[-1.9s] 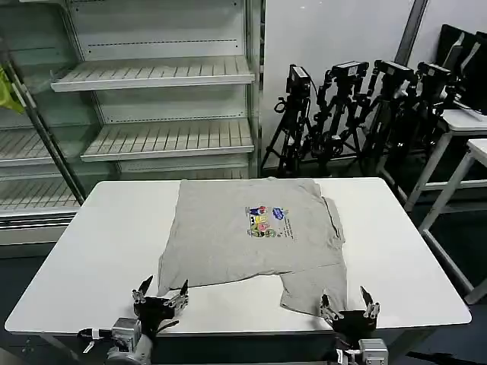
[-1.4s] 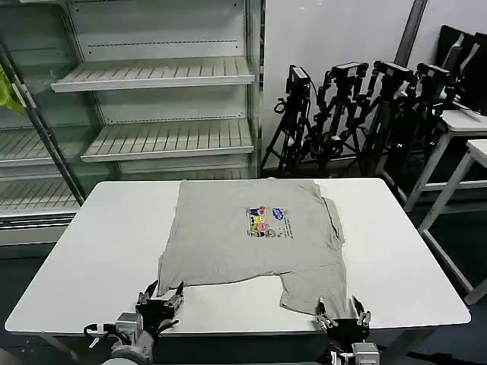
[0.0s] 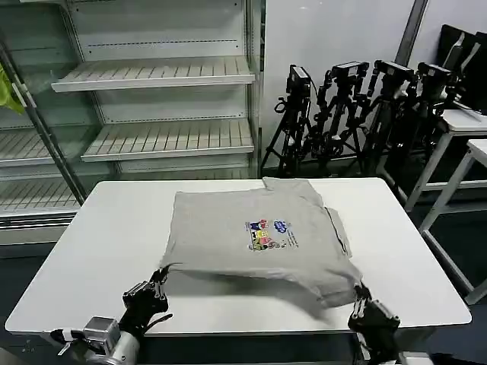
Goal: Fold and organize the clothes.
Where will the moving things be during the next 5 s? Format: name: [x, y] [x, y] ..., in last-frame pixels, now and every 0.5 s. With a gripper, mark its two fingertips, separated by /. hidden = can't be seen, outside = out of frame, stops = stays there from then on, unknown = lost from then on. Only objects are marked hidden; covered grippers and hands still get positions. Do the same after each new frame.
gray printed T-shirt: [262, 236] [262, 227] [258, 225] [258, 225] [258, 225] [258, 226] [259, 229] [261, 238] [263, 252] [263, 258] [263, 258]
robot's left gripper: [166, 262]/[168, 262] [175, 243]/[177, 244] [179, 229]/[181, 230] [168, 229]/[194, 232] [168, 244]/[194, 245] [183, 251]/[185, 251] [184, 256]/[185, 256] [182, 266]/[183, 266] [161, 281]/[181, 282] [142, 277]/[173, 278] [154, 253]/[182, 255]
robot's right gripper: [359, 272]/[359, 272] [357, 238]/[357, 238] [338, 219]/[338, 219] [318, 220]/[343, 216] [331, 230]/[358, 229] [342, 248]/[342, 248] [338, 253]/[338, 253] [342, 264]/[342, 264] [335, 279]/[365, 276] [343, 274]/[375, 271] [343, 241]/[373, 239]

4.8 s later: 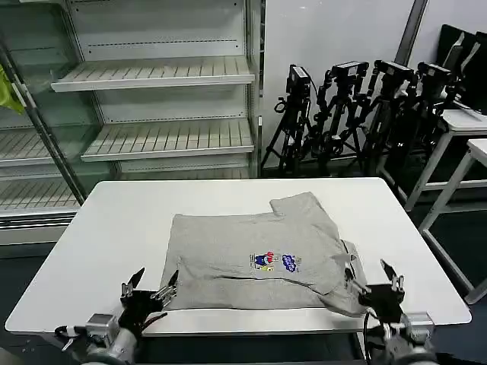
gray printed T-shirt: [263, 258] [263, 258] [263, 258] [262, 257] [262, 256] [262, 256] [262, 254] [262, 251] [262, 261] [263, 270] [263, 274]
robot's left gripper: [146, 266]/[176, 267] [164, 233]/[189, 233] [173, 211]/[196, 212] [181, 212]/[182, 212] [184, 218]/[186, 218] [185, 222]/[187, 222] [179, 211]/[181, 211] [171, 209]/[173, 209] [170, 230]/[172, 231] [174, 249]/[176, 249] [162, 248]/[188, 254]
robot's right gripper: [347, 258]/[379, 255] [329, 217]/[355, 216] [314, 193]/[337, 191] [308, 195]/[329, 193] [314, 198]/[314, 198] [312, 201]/[312, 201] [312, 182]/[312, 182] [325, 178]/[325, 178] [341, 202]/[341, 202] [335, 233]/[346, 232] [334, 237]/[361, 235]

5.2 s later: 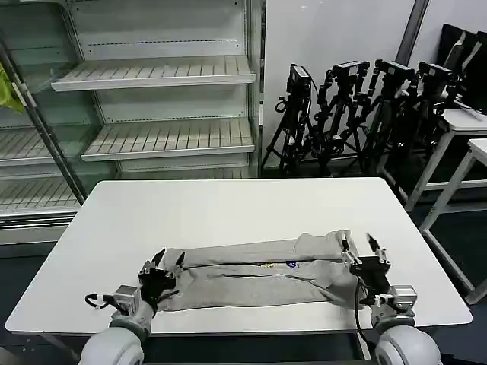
gray printed T-shirt: [263, 274] [263, 274] [264, 274] [265, 274] [266, 274] [237, 271] [201, 269] [221, 267] [237, 266] [243, 267] [244, 267]
robot's left gripper: [160, 249]/[188, 252] [166, 265]/[193, 263] [178, 265]/[180, 265] [184, 267]/[185, 266] [185, 263]/[186, 263] [155, 260]/[156, 259] [118, 246]/[119, 245] [169, 235]/[169, 234] [224, 229]/[225, 228] [251, 239]/[259, 230] [252, 239]/[266, 225]
robot's right gripper: [341, 234]/[370, 232] [348, 236]/[379, 234] [350, 239]/[382, 239] [351, 242]/[384, 241] [352, 242]/[385, 241] [351, 239]/[384, 238] [348, 239]/[381, 239] [351, 244]/[382, 245] stops

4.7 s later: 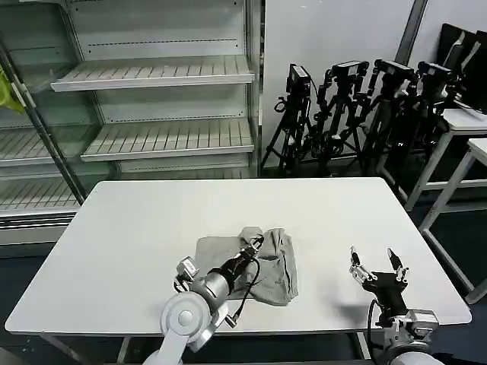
gray printed T-shirt: [244, 267] [244, 267] [244, 267] [244, 267] [245, 267] [246, 267] [245, 266] [195, 259] [116, 240] [143, 237] [196, 239]
robot's left gripper: [251, 245]/[265, 231] [242, 234]/[256, 221] [189, 244]/[207, 234] [185, 265]/[204, 258] [201, 266]/[219, 258] [214, 260]/[215, 259] [214, 258]/[215, 257] [180, 248]/[181, 247] [84, 217]/[86, 216] [141, 234]/[143, 234] [225, 230]/[227, 229]
robot's right gripper: [355, 245]/[386, 246] [353, 241]/[384, 242] [343, 239]/[374, 239] [343, 242]/[374, 241] [347, 241]/[378, 241] [349, 243]/[381, 243] [350, 244]/[383, 244] [347, 240]/[379, 240] [334, 231]/[364, 231] [338, 236]/[369, 236] [345, 247]/[377, 247]

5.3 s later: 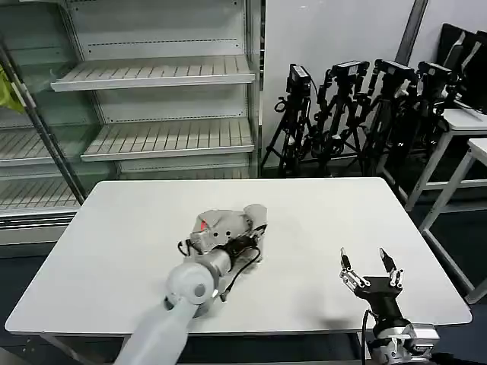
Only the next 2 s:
gray printed T-shirt: [228, 240] [239, 241] [248, 243] stops
robot's left gripper: [248, 227]/[268, 223] [256, 211]/[280, 213] [181, 218]/[210, 219] [155, 238]/[188, 240] [150, 244]/[183, 247]
robot's right gripper: [346, 246]/[378, 246] [347, 240]/[380, 240] [344, 233]/[378, 233] [340, 236]/[374, 235] [340, 237]/[374, 235]

